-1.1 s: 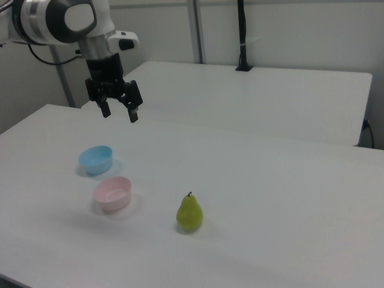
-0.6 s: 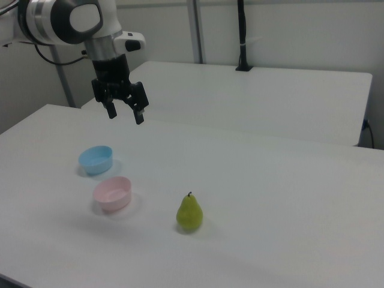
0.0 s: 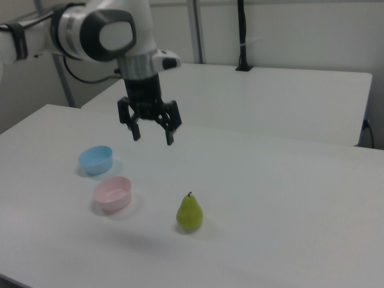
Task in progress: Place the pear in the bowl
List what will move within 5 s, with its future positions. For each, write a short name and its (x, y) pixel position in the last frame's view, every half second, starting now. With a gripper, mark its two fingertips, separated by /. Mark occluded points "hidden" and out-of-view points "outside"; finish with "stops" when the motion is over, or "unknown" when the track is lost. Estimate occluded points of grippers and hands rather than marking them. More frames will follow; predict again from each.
green pear: (190, 214) (190, 214) (189, 214) (187, 214) (182, 208) (175, 197) (149, 183) (125, 175) (121, 180) (117, 186) (114, 190)
gripper: (170, 144)/(140, 140) (185, 181)/(155, 177) (195, 201)/(166, 197) (195, 210)/(175, 207) (194, 209)/(178, 207) (188, 197)/(171, 195) (156, 177)/(141, 176) (126, 170)/(112, 168) (119, 178)/(105, 176) (119, 183)/(103, 182) (121, 172)/(97, 170)

